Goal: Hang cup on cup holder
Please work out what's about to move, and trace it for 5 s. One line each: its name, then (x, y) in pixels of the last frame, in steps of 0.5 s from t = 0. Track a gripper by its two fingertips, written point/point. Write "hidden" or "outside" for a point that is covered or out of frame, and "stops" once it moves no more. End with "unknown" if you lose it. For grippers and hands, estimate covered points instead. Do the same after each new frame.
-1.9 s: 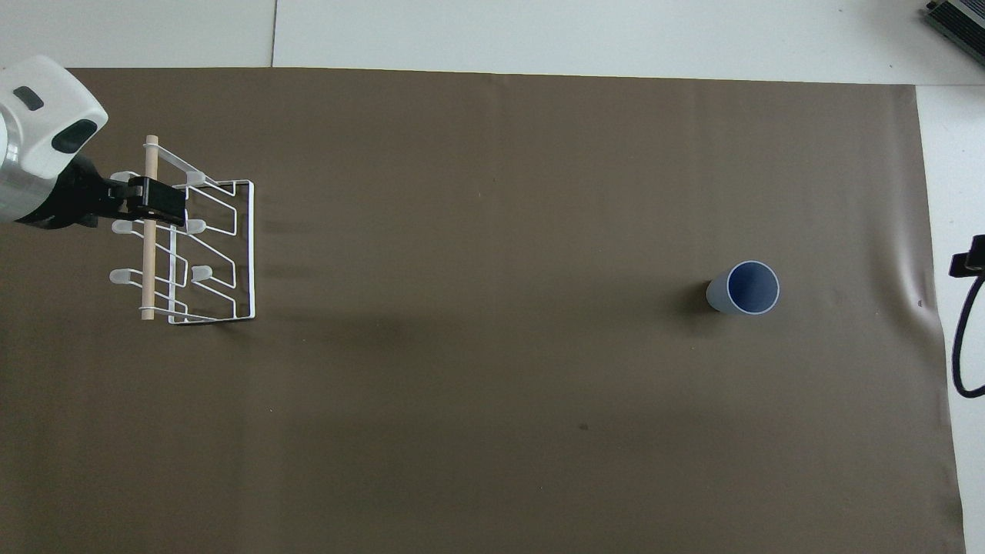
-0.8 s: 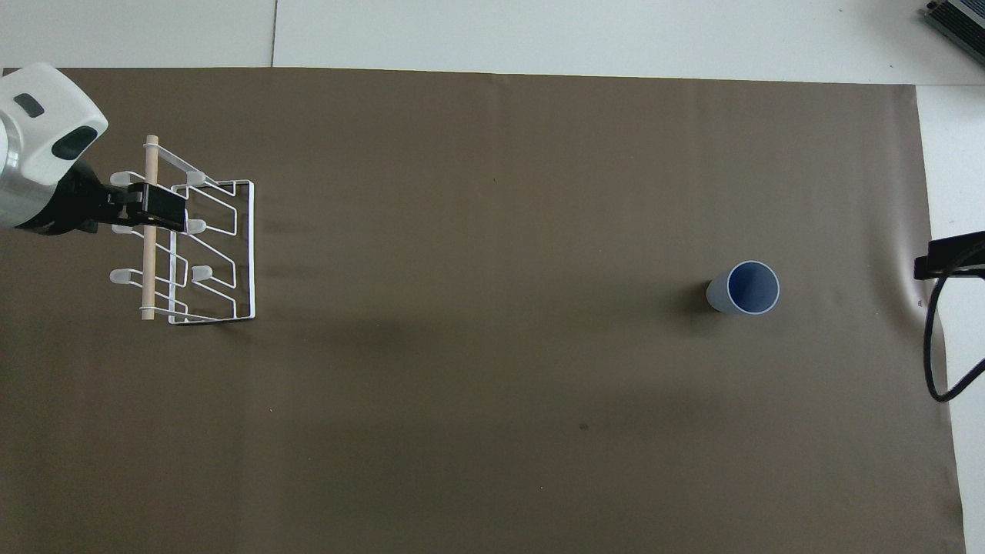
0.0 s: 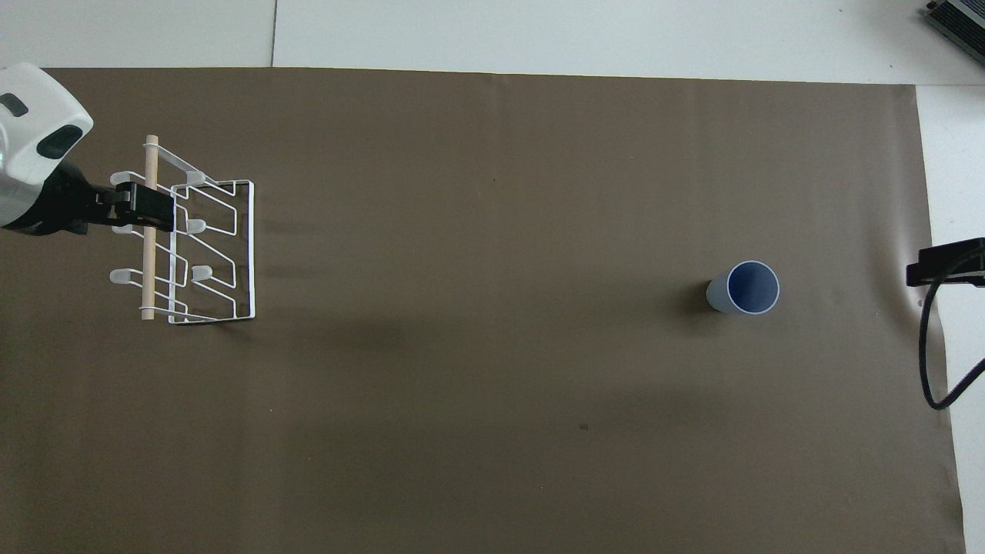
blue plastic cup: (743, 288) (743, 288) (743, 288) (743, 288) (743, 288) (743, 288) (738, 277) (730, 256) (672, 223) (586, 228) (528, 232)
robot's left gripper: (164, 220)/(83, 223) (165, 221)/(84, 223) (165, 221)/(84, 223) (164, 221)/(83, 223) (155, 220)/(73, 223) (152, 220)/(71, 224) (152, 220)/(71, 224) (152, 221)/(70, 224) (181, 224)/(123, 244) (245, 256)/(213, 286) (353, 213)/(345, 263)
robot's right gripper: outside/(914, 276) (979, 284)/(896, 275) (871, 275)/(802, 271) (814, 281)/(754, 285) (806, 279)/(749, 284) (789, 281)/(747, 285) (764, 278)/(761, 278) (753, 247)/(751, 246) (673, 229)/(672, 227) (602, 251)/(601, 248) (527, 262)/(527, 259)

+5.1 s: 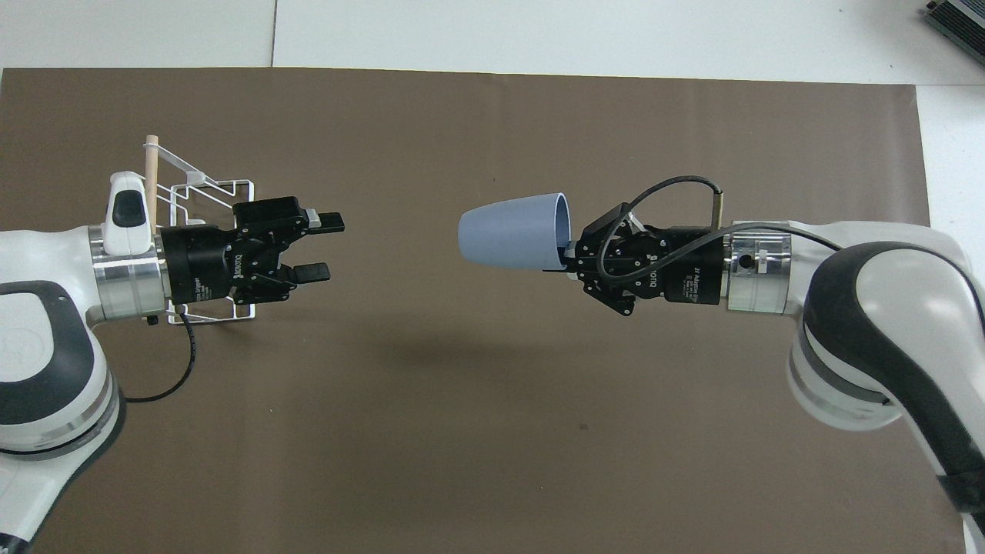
blue plastic cup: (516, 232) (494, 242) (482, 251) (480, 254) (480, 255) (479, 255) (479, 256) (485, 261) (466, 256) (419, 240) (366, 237)
robot's left gripper: (367, 204)/(364, 257) (423, 194)/(429, 254) (423, 207)/(428, 265) (430, 227)/(435, 284) (437, 224)/(446, 286) (452, 222)/(462, 286) (457, 223)/(465, 275) (465, 230)/(471, 278) (466, 232)/(468, 278) (411, 205)/(401, 245) (362, 200)/(341, 233)
robot's right gripper: (513, 266)/(513, 263) (508, 272)/(508, 269) (506, 277)/(505, 275) (506, 281)/(505, 278) (504, 283)/(503, 280) (504, 282)/(503, 279) (504, 283)/(504, 280) (508, 290)/(506, 276) (526, 314)/(512, 257) (596, 313)/(561, 273) (718, 286)/(662, 265)

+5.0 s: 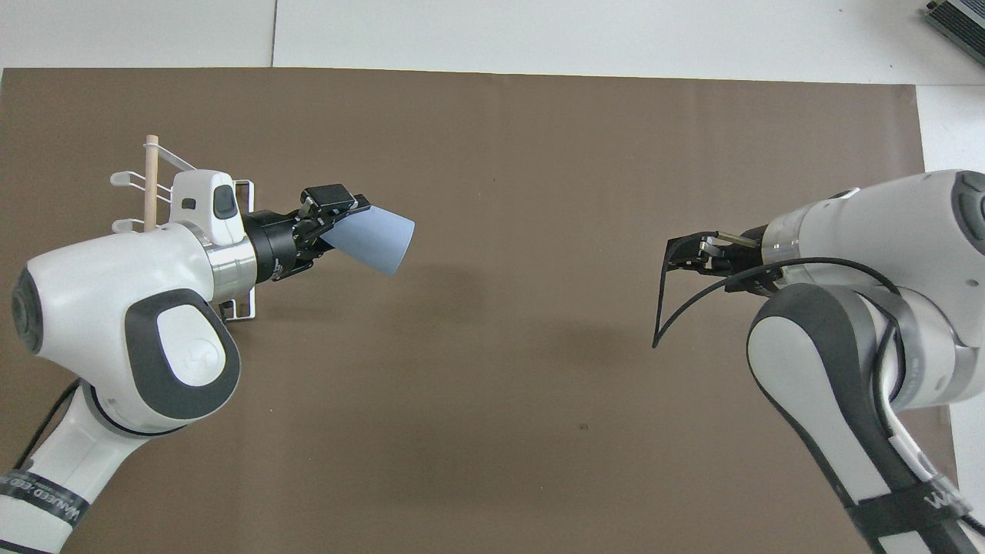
blue plastic cup: (368, 237) (308, 231) (229, 206) (190, 160) (180, 139) (176, 135) (180, 144) (174, 156) (182, 163) (183, 165) (220, 194)
robot's left gripper: (364, 199)/(344, 232) (307, 195)/(275, 220) (234, 171)/(186, 190) (191, 118)/(138, 138) (181, 101)/(127, 119) (183, 105)/(131, 120) (181, 118)/(131, 132) (182, 129)/(132, 141) (191, 141)/(142, 152) (190, 139)/(142, 150) (195, 138)/(132, 152)
robot's right gripper: (714, 287)/(658, 266) (814, 268)/(746, 253) (933, 260)/(852, 245) outside/(905, 268) outside/(902, 276) outside/(898, 283) stops

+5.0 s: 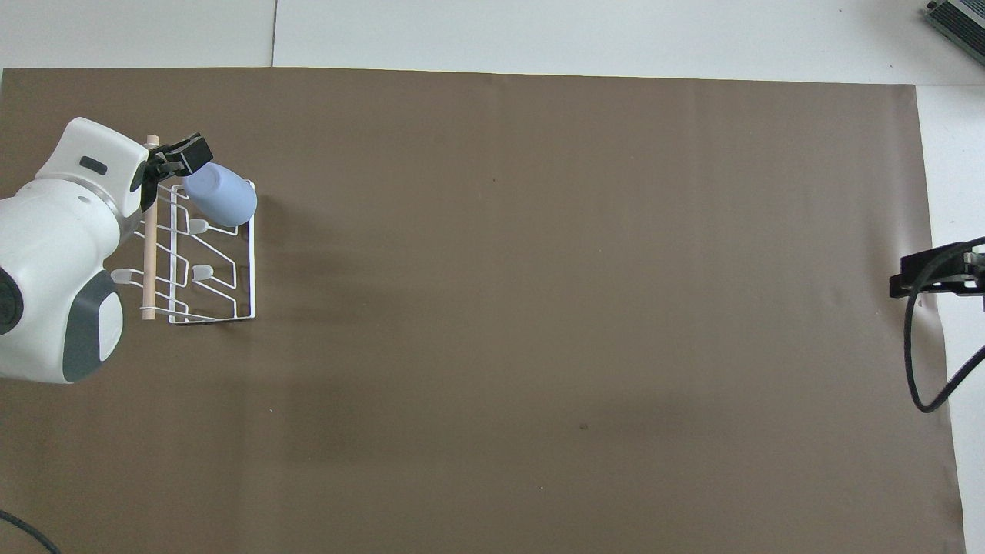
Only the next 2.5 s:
robot's left gripper: (195, 138)/(133, 152) (195, 138)/(131, 152) (176, 139)/(114, 152) (183, 167)/(118, 178) (179, 199)/(111, 208) (159, 243)/(85, 250)
robot's right gripper: (983, 302)/(897, 288) (983, 303)/(897, 288) outside/(901, 275) outside/(902, 255) (983, 272)/(895, 258) (973, 278)/(886, 264)

